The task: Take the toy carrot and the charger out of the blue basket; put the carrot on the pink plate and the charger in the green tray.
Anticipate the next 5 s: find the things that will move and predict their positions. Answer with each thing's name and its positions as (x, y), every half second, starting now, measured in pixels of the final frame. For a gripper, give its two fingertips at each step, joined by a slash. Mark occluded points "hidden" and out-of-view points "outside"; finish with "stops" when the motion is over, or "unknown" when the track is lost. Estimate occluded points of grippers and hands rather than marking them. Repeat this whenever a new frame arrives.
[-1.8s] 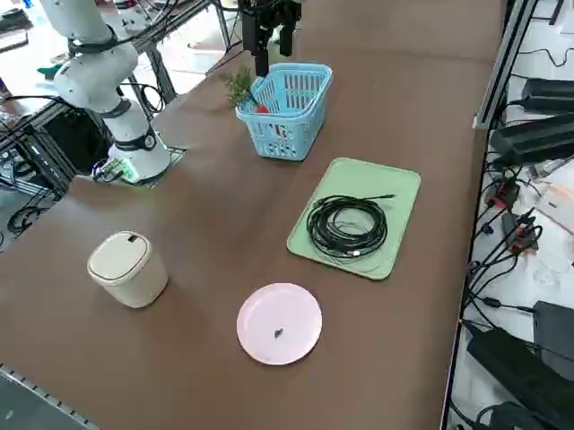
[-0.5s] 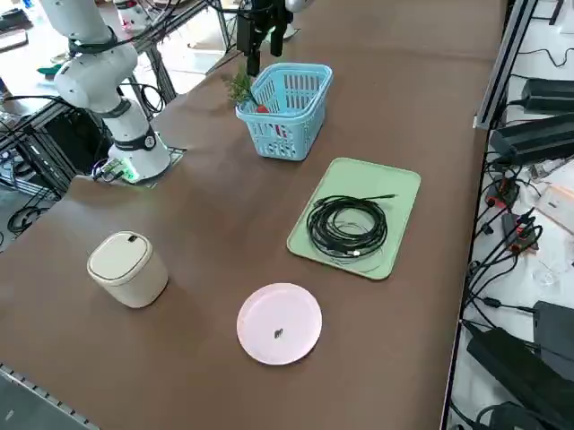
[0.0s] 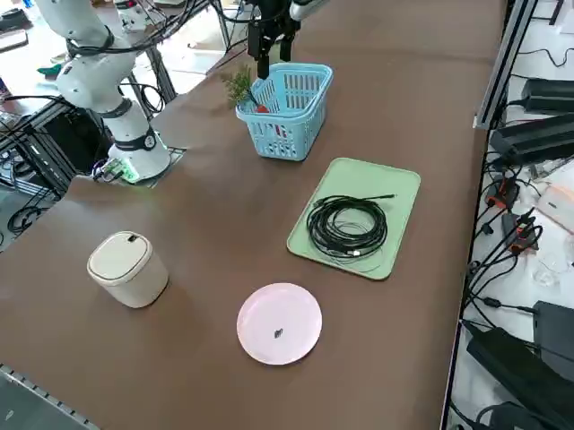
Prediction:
gripper: (262, 77)/(285, 60) (267, 74)/(289, 60) (275, 86)/(294, 71) (270, 95)/(289, 81) (265, 105)/(282, 91) (259, 107)/(276, 94) (259, 111)/(274, 98) (259, 117)/(275, 104) (255, 120)/(271, 107) stops

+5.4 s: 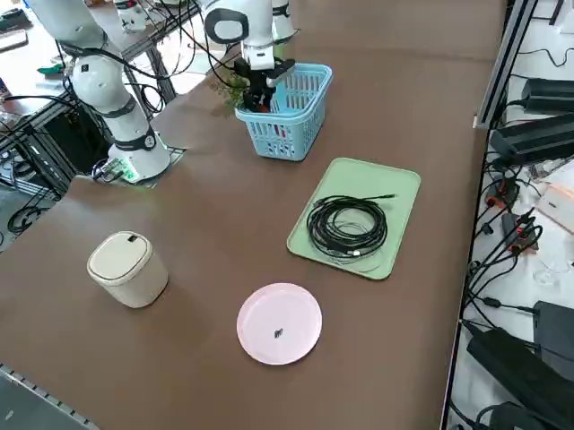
toy carrot with green leaves: (252, 107) (253, 106) (255, 96) (259, 77) (261, 63) (259, 56) (246, 74) (238, 106) (232, 181) (232, 241) (233, 293)
gripper: (257, 121)/(267, 113) (259, 120)/(266, 115) (266, 115)/(272, 109) (268, 97)/(275, 92) (267, 76)/(275, 72) (265, 70)/(273, 65) (255, 88)/(264, 80) (246, 129)/(256, 120) (249, 200)/(259, 187) (242, 273)/(252, 259) (252, 304)/(260, 289)

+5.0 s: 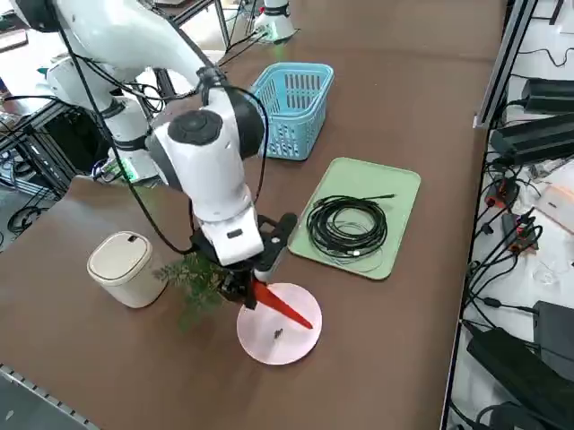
toy carrot with green leaves: (233, 293) (235, 296) (237, 298) (239, 301) (239, 310) (240, 318) stops
gripper: (252, 304)/(260, 289) (255, 310)/(263, 295) (256, 314)/(265, 299) (256, 314)/(265, 298) (253, 318)/(268, 291) (255, 316)/(273, 282) (258, 256)/(278, 223) (253, 161)/(278, 135) (256, 103)/(283, 86) (265, 79)/(290, 67) (272, 80)/(292, 68)

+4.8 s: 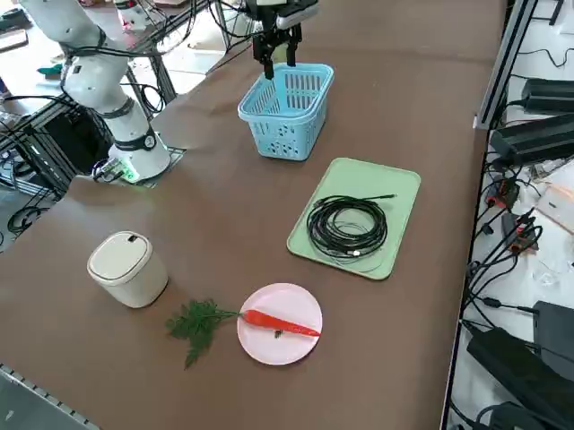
gripper: (269, 78)/(292, 66) (274, 85)/(292, 73) (282, 94)/(295, 82) (290, 100)/(300, 87) (295, 103)/(303, 90) (304, 106)/(309, 92) (305, 110)/(310, 96) (309, 112)/(314, 98) (310, 112)/(315, 99) (312, 112)/(315, 103) (313, 109)/(314, 106)

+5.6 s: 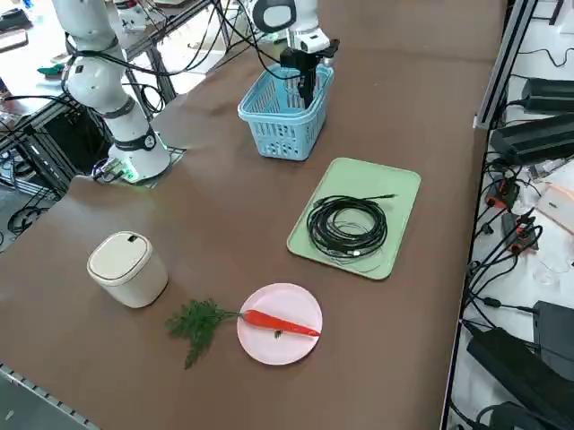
light blue charger with white cable: hidden hidden hidden (286, 100) (285, 75) (283, 50) (297, 58) (311, 65) (336, 91) (355, 125) (357, 141)
gripper: (310, 109)/(310, 108) (298, 101)/(298, 100) (290, 91)/(291, 91) (286, 79)/(286, 78) (282, 52)/(283, 52) (282, 22)/(283, 21) (286, 24)/(287, 24) (307, 37)/(308, 36) (335, 62)/(336, 61) (357, 104)/(358, 103) (360, 119)/(361, 118)

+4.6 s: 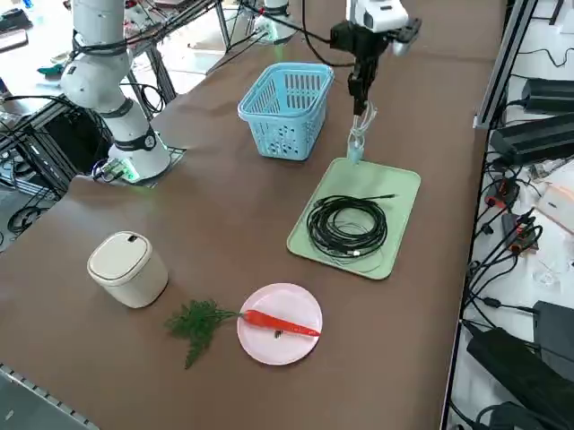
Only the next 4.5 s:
light blue charger with white cable: (359, 134) (357, 143) (357, 155) (358, 168) (359, 181) (360, 188) stops
gripper: (359, 111)/(360, 110) (360, 120)/(360, 119) (355, 132)/(355, 131) (352, 145)/(352, 144) (355, 159)/(358, 149) (360, 159)/(365, 139) (371, 134)/(377, 110) (310, 66)/(327, 42) (268, 46)/(289, 25) (290, 73)/(306, 52)

